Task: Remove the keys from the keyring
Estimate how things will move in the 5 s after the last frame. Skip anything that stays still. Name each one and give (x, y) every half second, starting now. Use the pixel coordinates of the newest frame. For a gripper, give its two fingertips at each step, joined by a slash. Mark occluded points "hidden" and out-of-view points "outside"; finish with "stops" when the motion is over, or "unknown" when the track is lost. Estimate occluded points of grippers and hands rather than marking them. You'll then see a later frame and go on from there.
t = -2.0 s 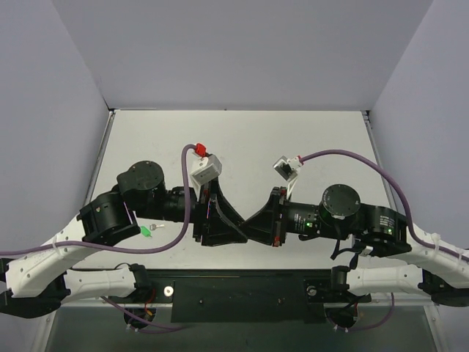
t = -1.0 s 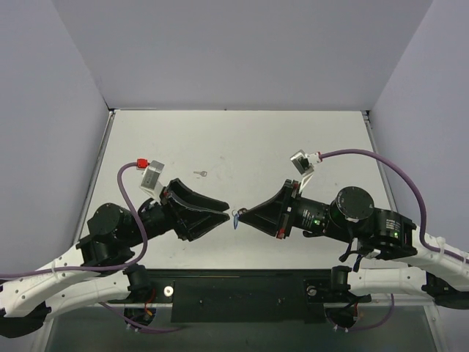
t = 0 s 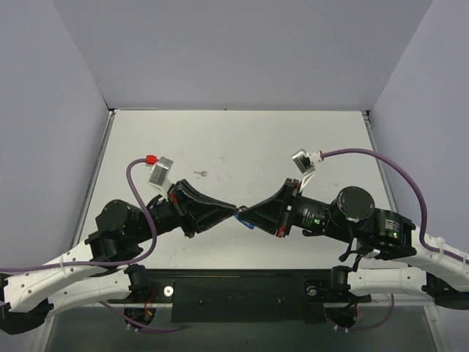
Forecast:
blue key tag: (244, 221) (241, 228) (238, 230) hidden (240, 233) (237, 229) (237, 227) (241, 235) (241, 231) (241, 226) (237, 223)
silver key: (245, 211) (244, 220) (242, 223) (242, 223) (244, 222) (244, 220) (244, 219) (242, 219) (242, 219) (243, 217) (242, 215)
small metal keyring: (237, 211) (236, 220) (234, 225) (236, 226) (238, 224) (238, 222) (238, 221) (237, 223) (237, 221) (238, 218) (236, 216)
robot's left gripper: (236, 208)/(236, 208) (233, 221)/(233, 221) (233, 227)/(233, 227) (219, 218)/(221, 238) (224, 218)/(227, 234) (237, 218)/(239, 232) (241, 216)/(243, 232) (241, 226)/(241, 226) (236, 221)/(237, 226) (223, 209)/(227, 226) (226, 207)/(232, 233)
robot's right gripper: (239, 212)/(239, 212) (237, 222)/(237, 222) (236, 226)/(236, 226) (238, 224)/(238, 224) (238, 223)/(238, 223) (238, 221)/(238, 221) (238, 221)/(238, 221) (236, 220)/(236, 220) (235, 221)/(235, 221) (237, 218)/(237, 218) (237, 216)/(237, 216)

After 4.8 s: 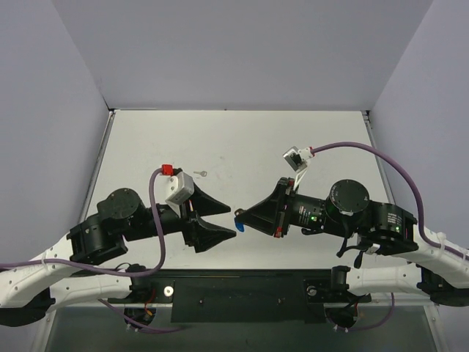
blue key tag: (239, 224) (234, 221) (231, 225) (234, 225) (237, 227) (234, 227) (234, 224) hidden (236, 227) (235, 234) (230, 233)
silver key: (243, 214) (241, 216) (239, 216) (239, 216) (240, 218) (240, 219) (240, 219) (240, 219) (240, 220) (240, 223) (238, 226)
small metal keyring: (237, 216) (235, 216) (233, 216) (232, 217) (234, 218) (234, 219) (234, 219) (233, 220) (234, 221) (234, 225) (232, 227)
robot's left gripper: (230, 208)/(236, 232) (220, 201)/(226, 230) (228, 203)/(233, 232) (239, 214)/(242, 238) (235, 209)/(239, 232) (235, 210)/(238, 228) (235, 213)/(237, 224) (237, 219)/(237, 220) (239, 223)/(239, 223) (237, 227)/(237, 227) (234, 210)/(237, 239)
robot's right gripper: (237, 216)/(237, 216) (235, 217)/(235, 217) (233, 218)/(233, 218) (233, 219)/(233, 219) (234, 219)/(234, 219) (234, 221)/(234, 221) (234, 222)/(234, 222) (234, 222)/(234, 222) (234, 223)/(234, 223) (234, 225)/(234, 225) (232, 229)/(232, 229)

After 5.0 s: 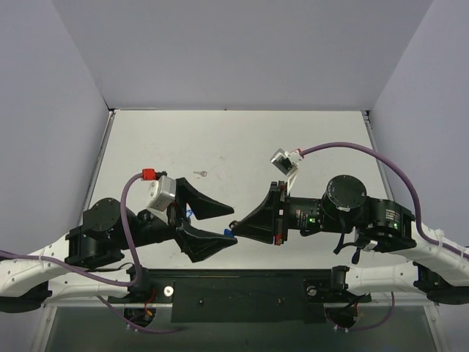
blue key tag: (229, 233) (236, 234) (236, 233) hidden (229, 225) (227, 225) (221, 227) (228, 226) hidden (225, 227) (230, 229)
robot's left gripper: (234, 210)/(238, 239) (226, 211)/(230, 240) (233, 207)/(237, 235) (239, 214)/(241, 231) (239, 223)/(239, 225) (239, 224)/(239, 226) (238, 219)/(239, 231) (237, 222)/(237, 229) (238, 226)/(238, 229) (233, 228)/(233, 228) (239, 231)/(239, 231)

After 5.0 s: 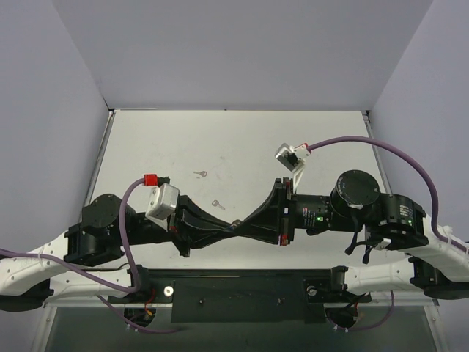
blue key tag: (230, 229) hidden hidden (229, 255) (227, 259) (224, 264) (227, 261) (235, 249) (236, 243) (243, 236) (243, 234)
silver key: (239, 226) (237, 230) (239, 237) (238, 247) (237, 257) (237, 265) (241, 261) (243, 246) (243, 236) (246, 227) (247, 225)
small metal keyring: (233, 227) (232, 231) (233, 238) (232, 248) (231, 257) (230, 265) (235, 263) (236, 248) (238, 237) (242, 229) (242, 226)
robot's left gripper: (239, 231)/(239, 231) (239, 238)/(239, 238) (240, 244)/(240, 244) (237, 258)/(237, 258) (235, 267)/(235, 268) (227, 272)/(227, 272) (238, 260)/(233, 265) (232, 232)/(231, 252) (231, 218)/(238, 244) (234, 213)/(241, 238) (240, 214)/(246, 234)
robot's right gripper: (232, 229)/(232, 229) (233, 231)/(233, 231) (234, 235)/(234, 235) (233, 251)/(233, 251) (232, 261)/(232, 261) (233, 274)/(233, 274) (239, 262)/(239, 262) (239, 247)/(239, 247) (238, 230)/(238, 230) (243, 224)/(243, 224) (242, 228)/(242, 228)

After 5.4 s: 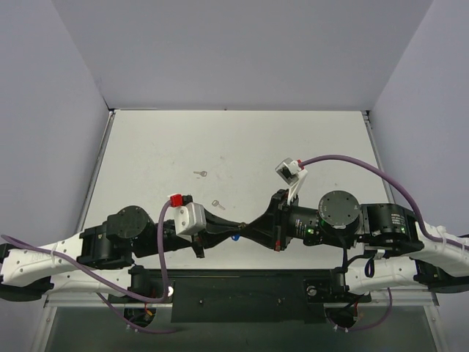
blue key tag: (236, 235) (232, 263) (233, 287) (225, 276) (217, 261) (206, 235) (195, 209) (203, 235) (210, 263) (210, 271) (209, 271)
silver key: (245, 227) (248, 256) (251, 276) (242, 266) (232, 252) (217, 225) (201, 197) (214, 221) (225, 253) (225, 266) (223, 265)
small metal keyring: (240, 228) (240, 256) (243, 277) (234, 266) (224, 251) (210, 224) (195, 197) (206, 223) (217, 253) (218, 263) (216, 263)
robot's left gripper: (244, 227)/(244, 227) (242, 256)/(242, 256) (245, 282)/(245, 282) (234, 265)/(234, 265) (226, 248)/(226, 248) (216, 228)/(216, 228) (193, 189)/(193, 189) (213, 215)/(213, 215) (219, 257)/(219, 257) (218, 262)/(218, 262) (217, 261)/(217, 261)
robot's right gripper: (240, 231)/(240, 231) (241, 258)/(241, 258) (247, 278)/(247, 278) (237, 271)/(237, 271) (229, 258)/(229, 258) (228, 251)/(228, 251) (232, 273)/(232, 273) (247, 249)/(257, 225) (245, 282)/(243, 251) (234, 274)/(231, 254) (215, 274)/(214, 266)

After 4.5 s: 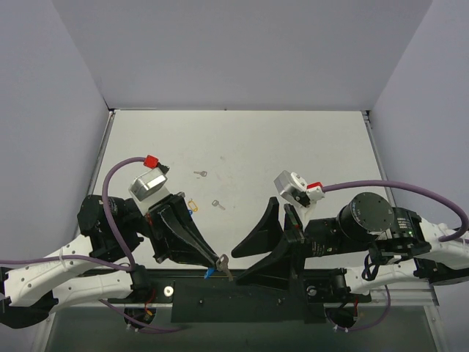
blue key tag: (210, 271) (209, 271) (210, 268) (216, 249) (222, 233) (223, 234) (224, 235) (224, 236) (224, 238) (223, 243) (221, 254)
silver key: (225, 266) (223, 265) (223, 260) (229, 240) (234, 221) (235, 221) (235, 223) (236, 222) (237, 224) (234, 229) (233, 239)
small metal keyring: (218, 263) (216, 263) (217, 259) (223, 238) (229, 220) (230, 220) (231, 222) (231, 223) (232, 225) (228, 230) (227, 241)
robot's left gripper: (218, 262)/(218, 262) (217, 261)/(217, 261) (219, 256)/(219, 256) (226, 229)/(226, 229) (230, 218)/(230, 218) (230, 220)/(230, 220) (233, 221)/(233, 221) (233, 220)/(233, 220) (233, 224)/(233, 224) (232, 229)/(232, 229) (230, 241)/(230, 241)
robot's right gripper: (234, 274)/(231, 254) (215, 274)/(214, 266) (215, 275)/(216, 246) (232, 252)/(246, 219) (220, 236)/(235, 214) (231, 225)/(242, 210) (235, 220)/(247, 206) (230, 225)/(240, 211) (233, 221)/(233, 221) (232, 227)/(232, 227) (228, 245)/(228, 245)

